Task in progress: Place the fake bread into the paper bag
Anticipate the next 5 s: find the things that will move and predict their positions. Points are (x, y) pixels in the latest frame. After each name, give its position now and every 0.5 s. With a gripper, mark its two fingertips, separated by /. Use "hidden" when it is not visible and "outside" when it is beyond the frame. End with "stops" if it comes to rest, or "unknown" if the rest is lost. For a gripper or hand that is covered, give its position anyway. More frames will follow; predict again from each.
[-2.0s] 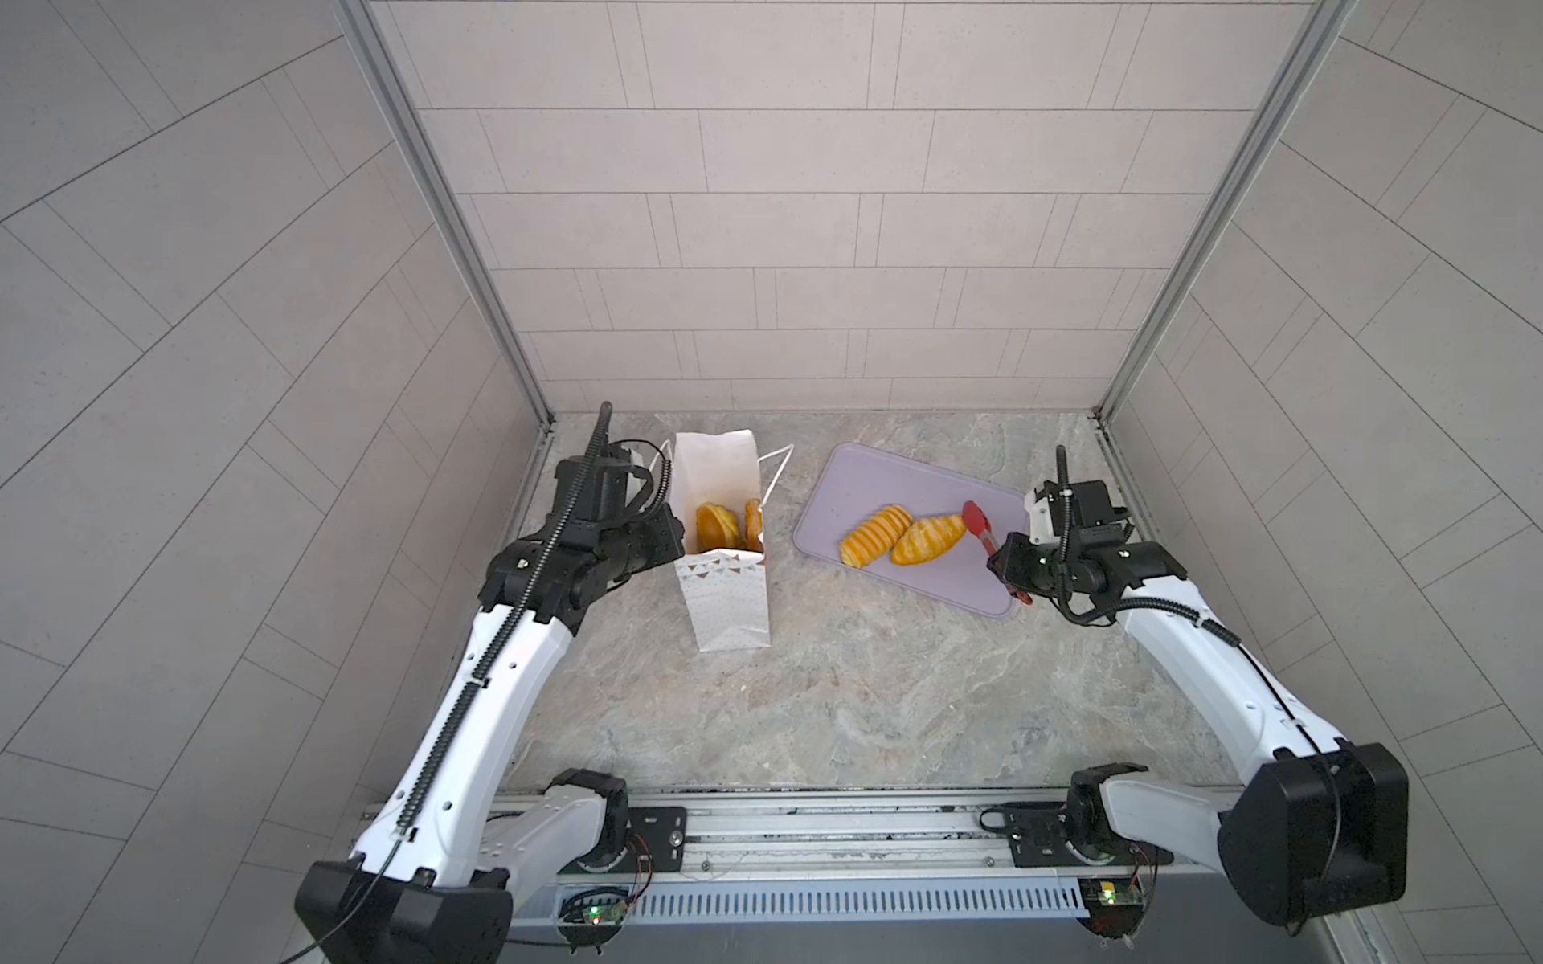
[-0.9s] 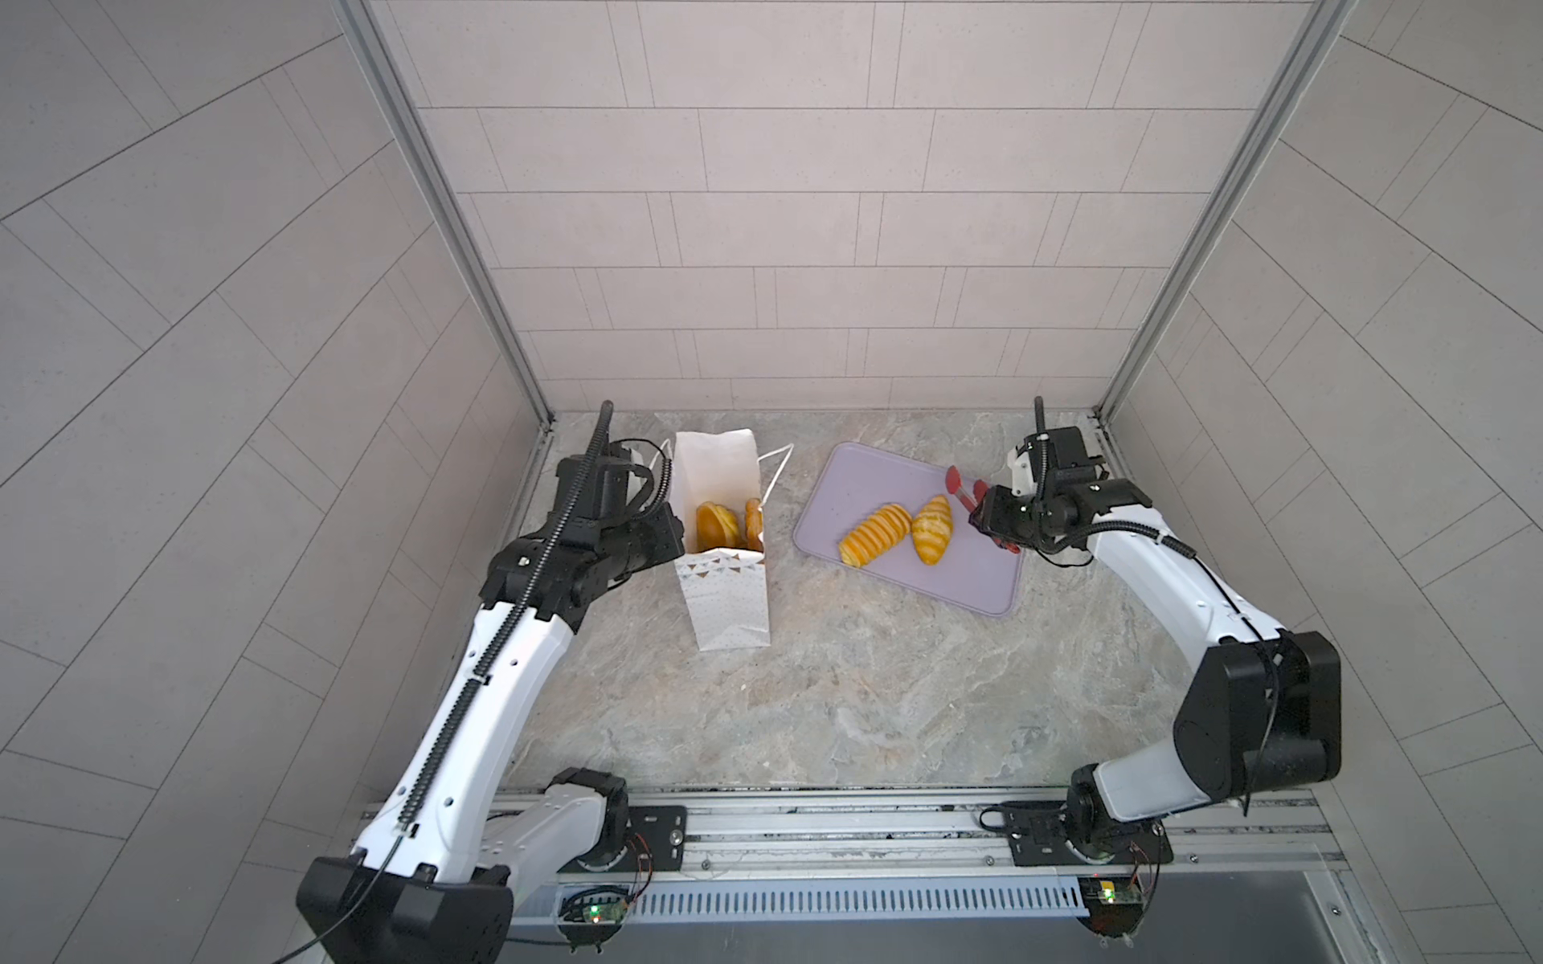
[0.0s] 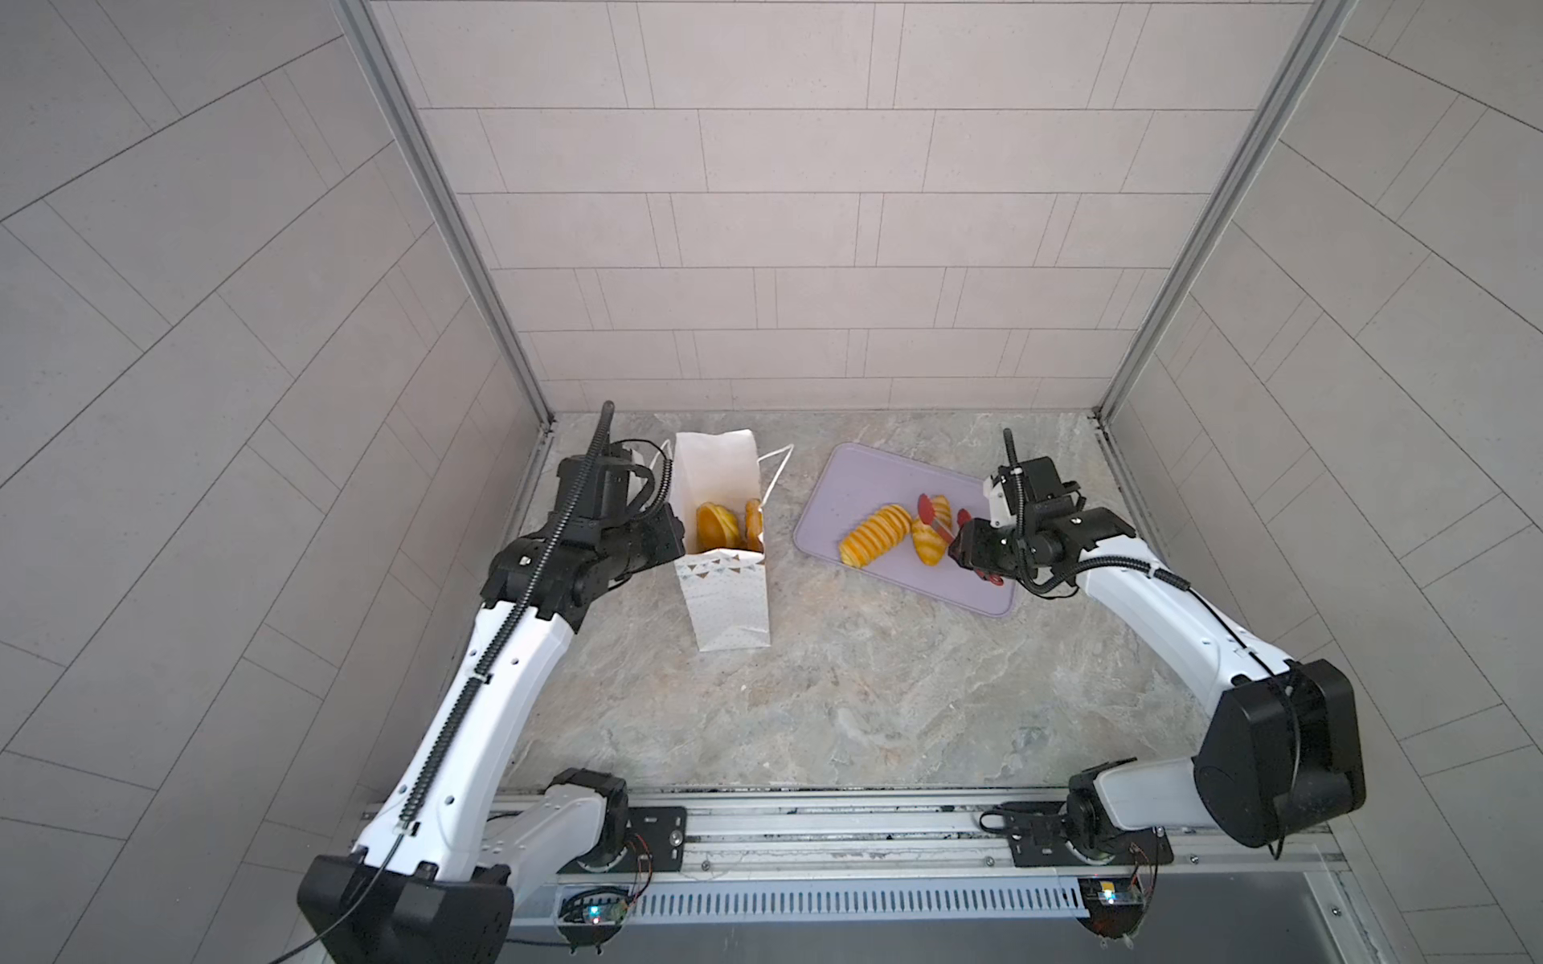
yellow croissant: (931, 530) (931, 530) (931, 530) (935, 517) (946, 485) (947, 451) (916, 413) (849, 391) (768, 395) (729, 427) (721, 450)
red tongs: (962, 535) (960, 540) (957, 540) (967, 528) (981, 504) (986, 476) (964, 444) (906, 425) (829, 425) (787, 455) (774, 473)
right gripper: (955, 549)/(976, 540) (952, 554)/(974, 545) (955, 554)/(972, 545) (968, 546)/(983, 536) (983, 525)/(1000, 515) (990, 500)/(1007, 491) (970, 474)/(987, 464) (917, 458)/(936, 448) (847, 464)/(866, 454) (803, 487)/(822, 477) (788, 502)/(808, 492)

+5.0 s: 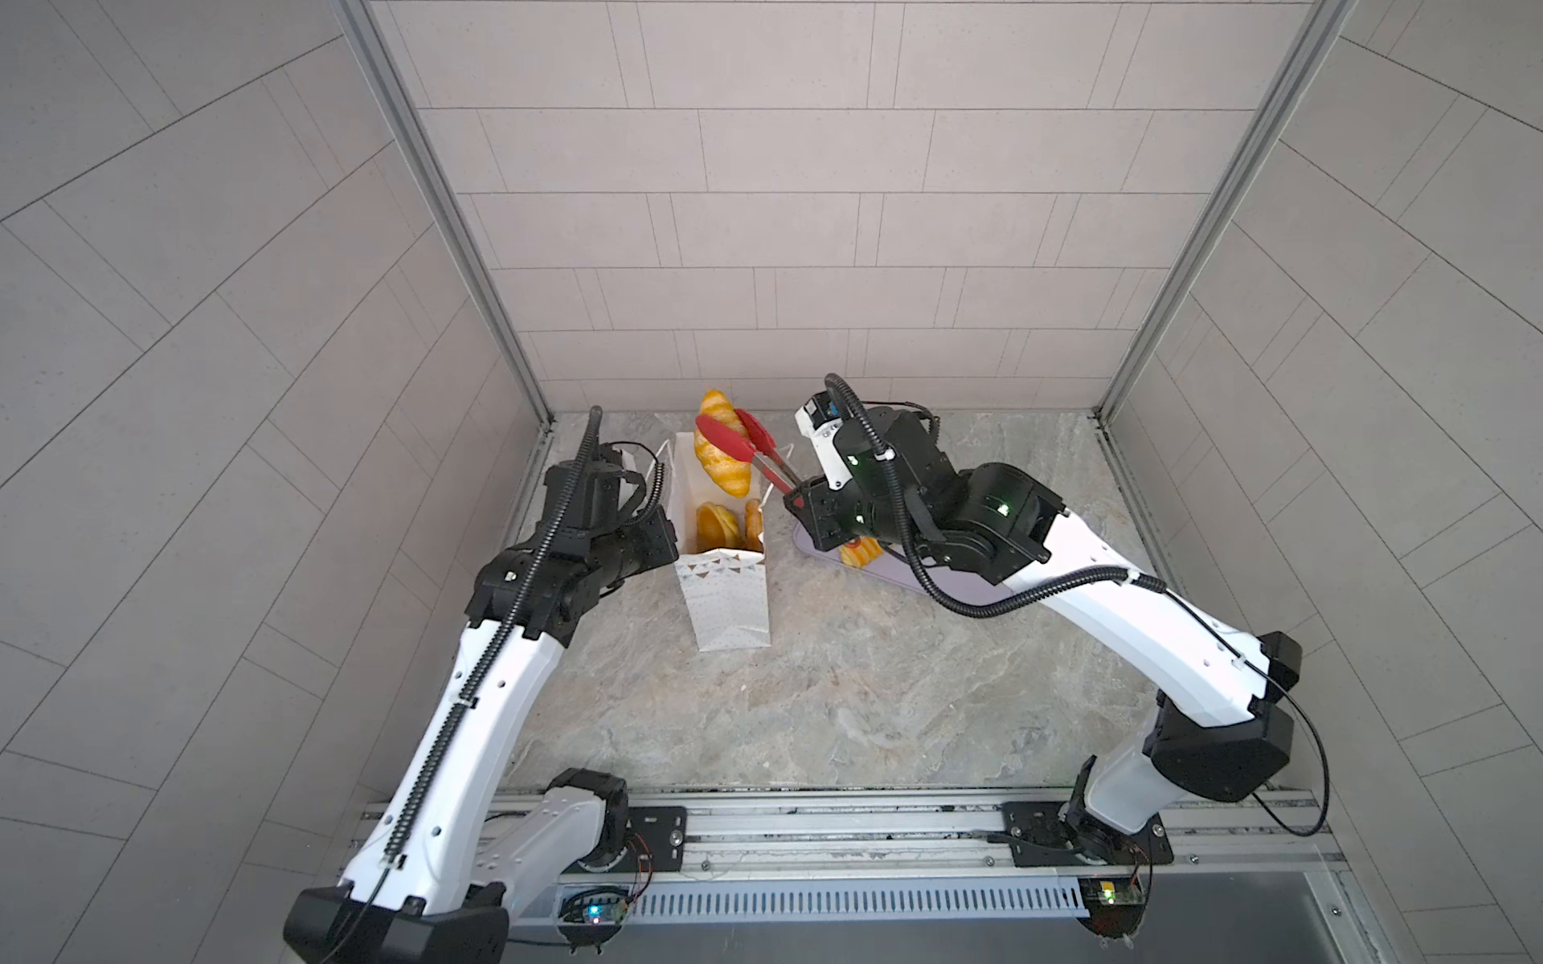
yellow croissant: (721, 446) (727, 503) (719, 525) stops
red tongs: (774, 472) (778, 478) (785, 469) (856, 427) (933, 465) (944, 521) (931, 555) (917, 558) (905, 549) (894, 541) (889, 535)
right gripper: (788, 501)/(808, 492) (783, 509)/(810, 494) (788, 502)/(817, 485) (856, 465)/(887, 453) (926, 492)/(957, 482) (937, 542)/(966, 532) (925, 570)/(949, 561) (911, 571)/(934, 561) (900, 563)/(922, 551) (889, 553)/(909, 541) (886, 548)/(905, 537)

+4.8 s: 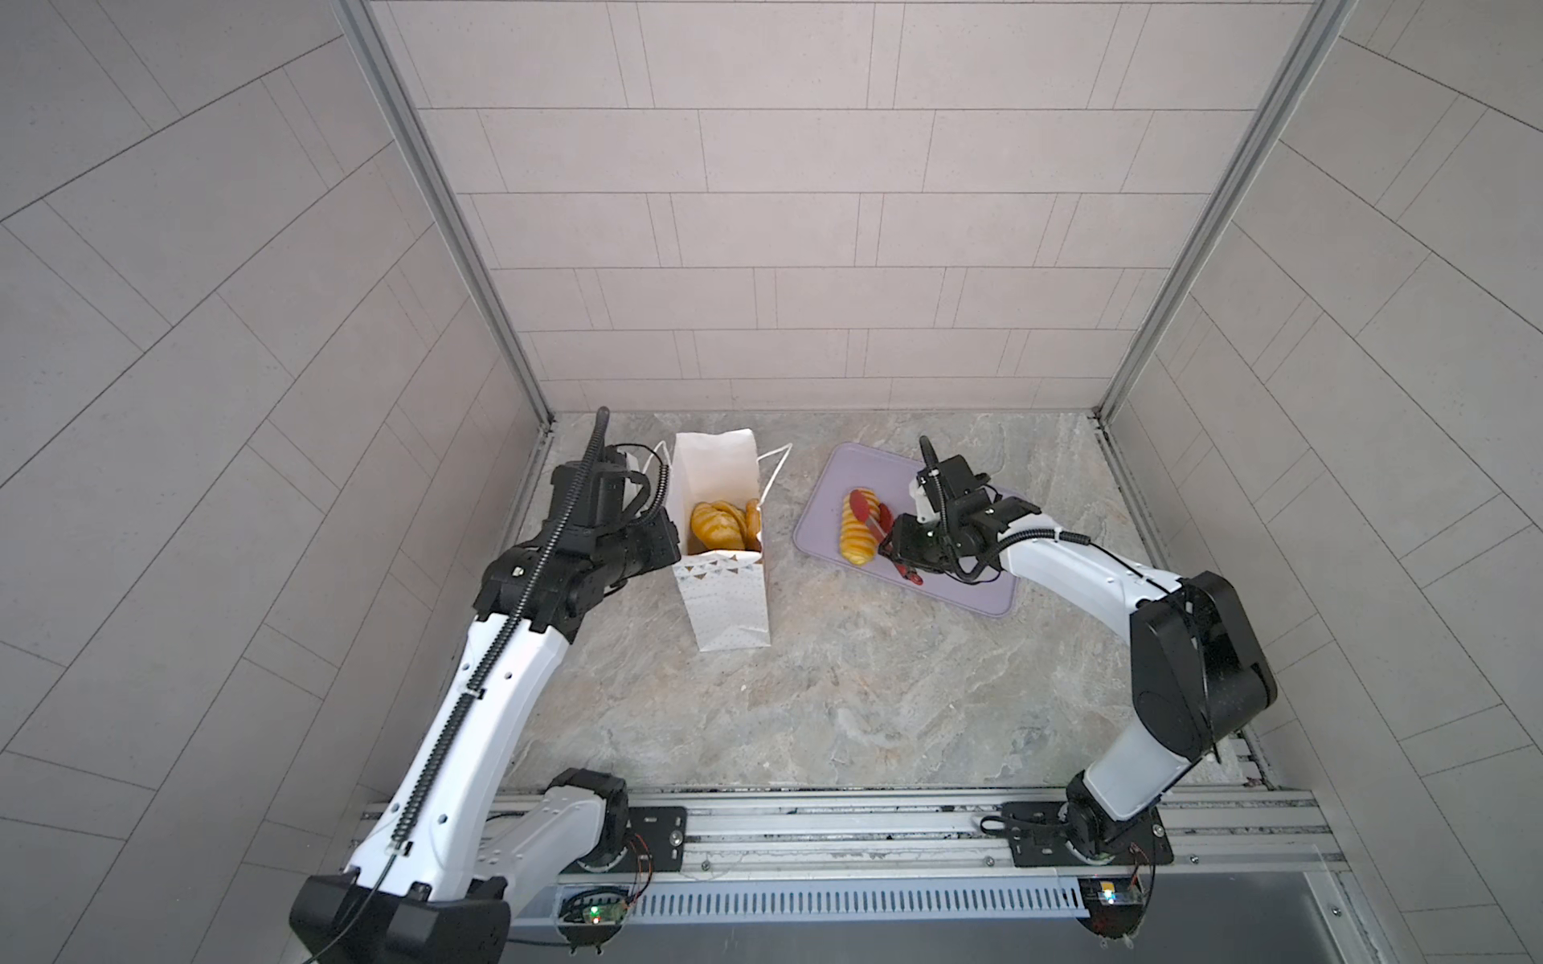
ridged spiral bread: (861, 528) (857, 528) (858, 523) (865, 496) (873, 446) (882, 401) (847, 379) (771, 397) (728, 431) (728, 460) (727, 486)
red tongs: (890, 537) (888, 531) (891, 525) (901, 505) (916, 461) (932, 423) (905, 405) (833, 420) (787, 450) (780, 474) (784, 480)
right gripper: (885, 549)/(904, 537) (888, 546)/(906, 536) (894, 541)/(910, 531) (905, 522)/(922, 512) (921, 485)/(938, 475) (937, 449)/(954, 440) (913, 439)/(932, 429) (848, 456)/(867, 446) (802, 482)/(821, 473) (791, 503)/(811, 492) (788, 509)/(813, 494)

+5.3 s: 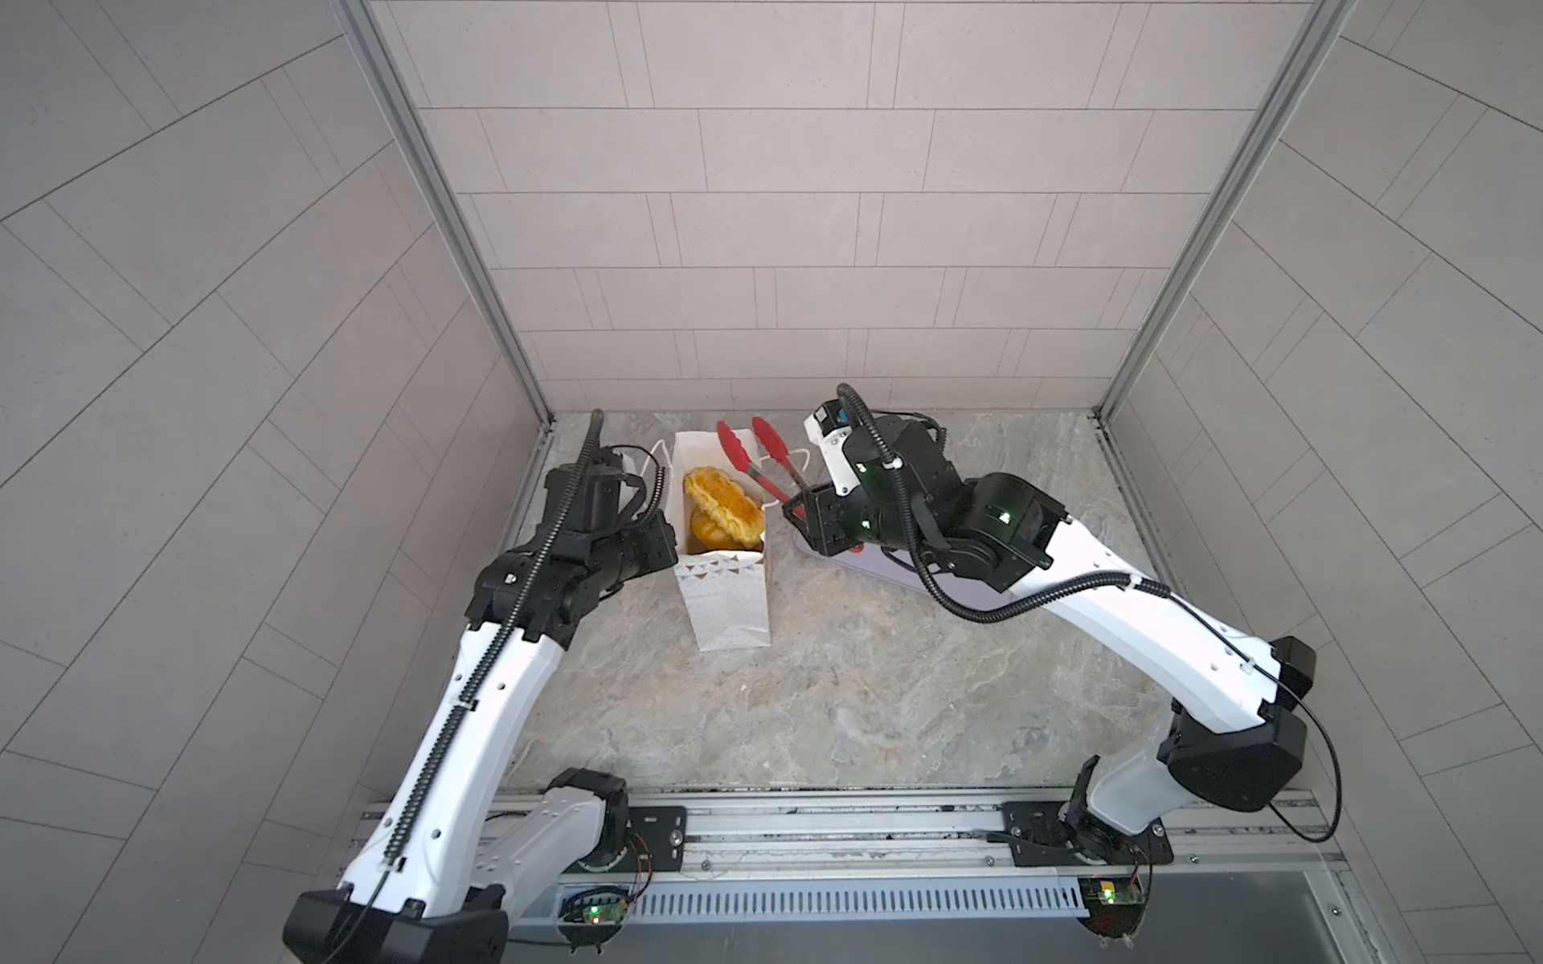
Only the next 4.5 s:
red tongs: (786, 480) (821, 454) (938, 449) (1064, 522) (1079, 559) (1085, 576) stops
left gripper: (673, 535)/(673, 542) (660, 508)/(661, 537) (636, 473)/(640, 505) (608, 464)/(621, 493) (610, 469)/(627, 497) (611, 477)/(629, 504) (593, 502)/(614, 528) (533, 569)/(562, 592) (563, 581)/(594, 586) (567, 571)/(598, 576)
right gripper: (786, 509)/(815, 492) (822, 484)/(852, 470) (932, 475)/(963, 467) (1047, 528)/(1078, 526) (1057, 564)/(1092, 566) (1053, 581)/(1102, 589) (1062, 564)/(1105, 575) (1068, 572)/(1102, 581) (1015, 561)/(1056, 566) (1003, 547)/(1044, 552)

